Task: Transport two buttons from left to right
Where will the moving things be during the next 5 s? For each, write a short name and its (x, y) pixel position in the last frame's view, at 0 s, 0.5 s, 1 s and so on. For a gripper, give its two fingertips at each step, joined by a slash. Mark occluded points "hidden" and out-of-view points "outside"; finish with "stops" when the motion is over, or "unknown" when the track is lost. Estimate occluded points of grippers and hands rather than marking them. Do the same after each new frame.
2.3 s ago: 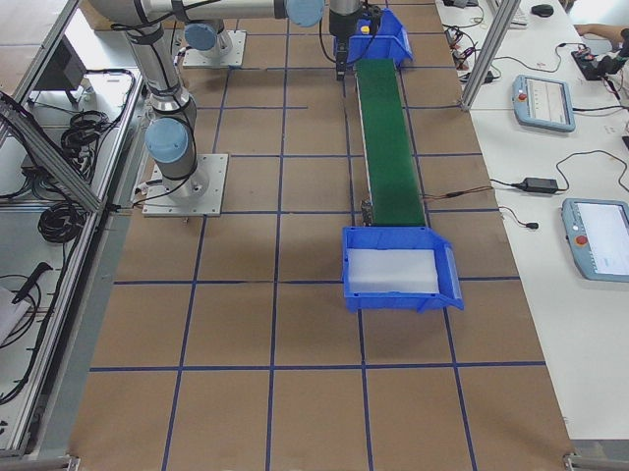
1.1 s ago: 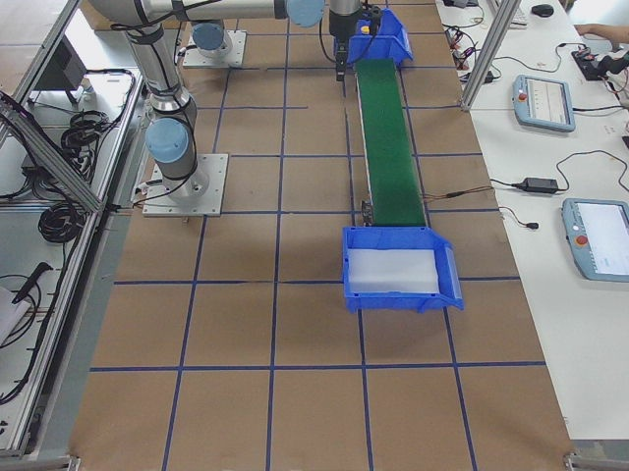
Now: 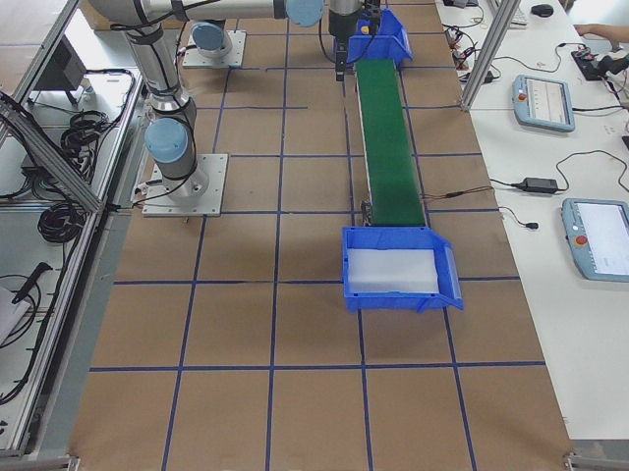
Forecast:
robot's left gripper: (365, 14)/(370, 24) (363, 20)/(368, 31) (362, 25)/(367, 35) (361, 29)/(365, 37) (362, 27)/(365, 31) (362, 8)/(365, 13) (369, 8)/(373, 13) (375, 40)/(378, 44) (373, 55)/(376, 60) (373, 58)/(377, 63) (373, 53)/(380, 62)

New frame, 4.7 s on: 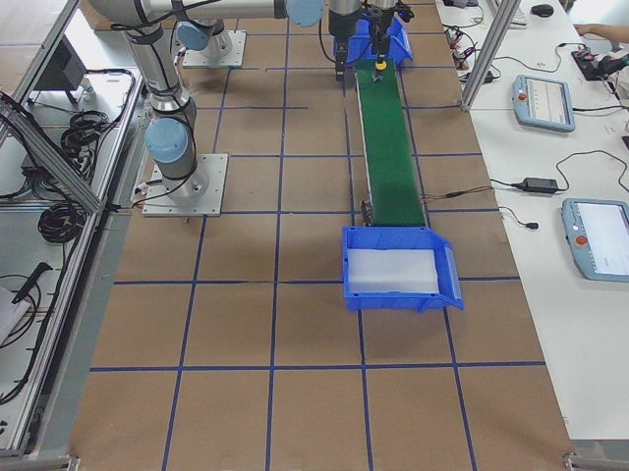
yellow push button: (379, 71) (379, 72) (378, 73) (379, 75) (379, 77) (380, 80) (380, 82) (380, 84) (381, 87) (381, 90) (382, 93)
robot's left gripper: (373, 58)/(377, 63) (374, 49)/(381, 58) (380, 14)/(385, 23) outside/(376, 2) outside/(371, 4) (359, 0)/(371, 7) (353, 13)/(363, 19) (345, 23)/(355, 29) (344, 30)/(354, 37) (346, 33)/(355, 39) (346, 35)/(355, 41)

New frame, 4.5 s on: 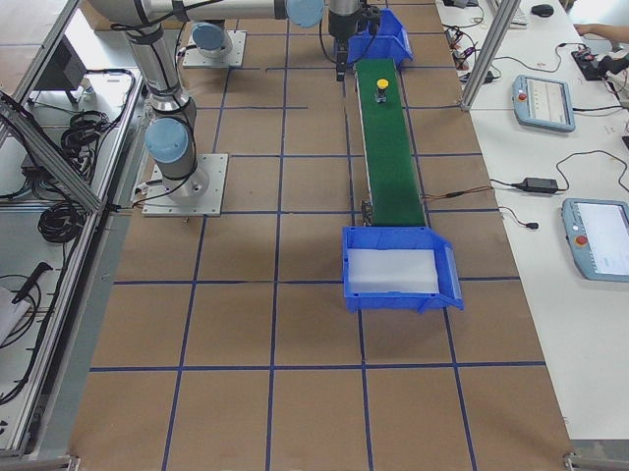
yellow push button: (381, 90) (382, 93) (382, 95) (382, 98) (383, 100) (384, 103) (384, 106) (385, 109) (385, 111) (385, 113) (386, 117)
robot's right gripper: (340, 63)/(340, 81) (340, 63)/(340, 81) (340, 63)/(340, 81) (340, 63)/(340, 81) (340, 63)/(340, 81) (340, 63)/(340, 82) (342, 68)/(341, 86) (345, 74)/(345, 93) (348, 92)/(349, 111) (348, 112)/(348, 133) (356, 116)/(356, 138)

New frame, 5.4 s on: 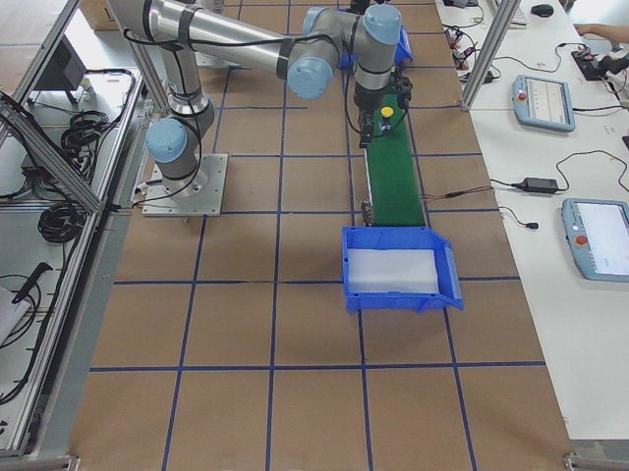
red push button: hidden hidden hidden hidden hidden hidden (382, 56) (383, 61) (383, 67) (383, 70) hidden
robot's left gripper: (352, 37)/(356, 40) (354, 16)/(358, 19) outside (360, 8)/(364, 12) (374, 36)/(378, 40) (378, 47)/(382, 51) (383, 52)/(387, 55) (382, 59)/(387, 63) (377, 54)/(389, 63) (372, 27)/(382, 39) outside/(365, 1)
robot's right gripper: (367, 129)/(368, 153) (391, 155)/(393, 178) (400, 161)/(403, 184) (402, 163)/(407, 185) (394, 163)/(406, 184) (391, 163)/(408, 182) (389, 164)/(406, 183) (387, 167)/(404, 186) (385, 171)/(412, 180) (385, 170)/(414, 171) (385, 170)/(414, 169)

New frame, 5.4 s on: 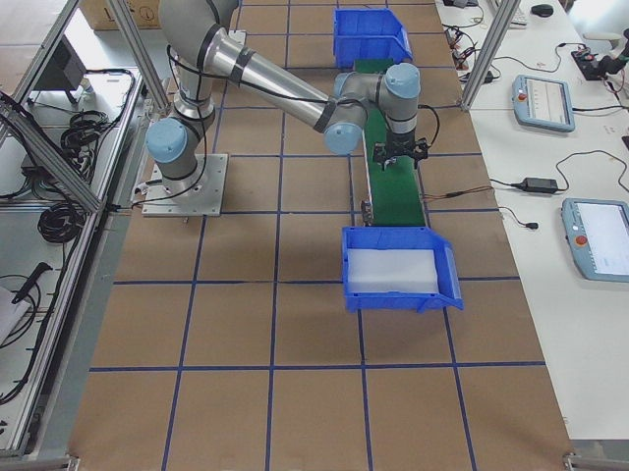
yellow push button: (390, 156) (391, 160) (391, 163) (392, 165) (393, 168) (395, 170) (397, 172) (399, 174) (406, 174) (411, 180) (408, 216)
robot's right gripper: (385, 168)/(414, 166) (385, 168)/(414, 166) (385, 171)/(414, 170) (385, 169)/(414, 168) (385, 165)/(413, 165) (385, 167)/(413, 166) (385, 171)/(411, 170) (393, 177)/(404, 177) (401, 171)/(412, 171) (405, 192)/(418, 191) (400, 234)/(414, 233)

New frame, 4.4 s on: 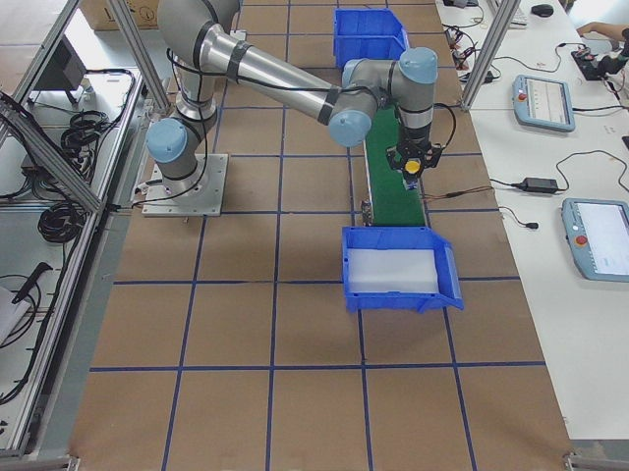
yellow push button: (412, 173) (409, 209) (405, 245) (401, 265) (396, 270) (391, 276) stops
robot's right gripper: (406, 183)/(419, 183) (401, 224)/(414, 224) (400, 264)/(414, 263) (395, 279)/(407, 278) (387, 282)/(399, 281) (377, 280)/(408, 278) (374, 263)/(407, 259) (371, 217)/(404, 212) (378, 178)/(408, 173) (377, 164)/(407, 165) (379, 157)/(406, 166)

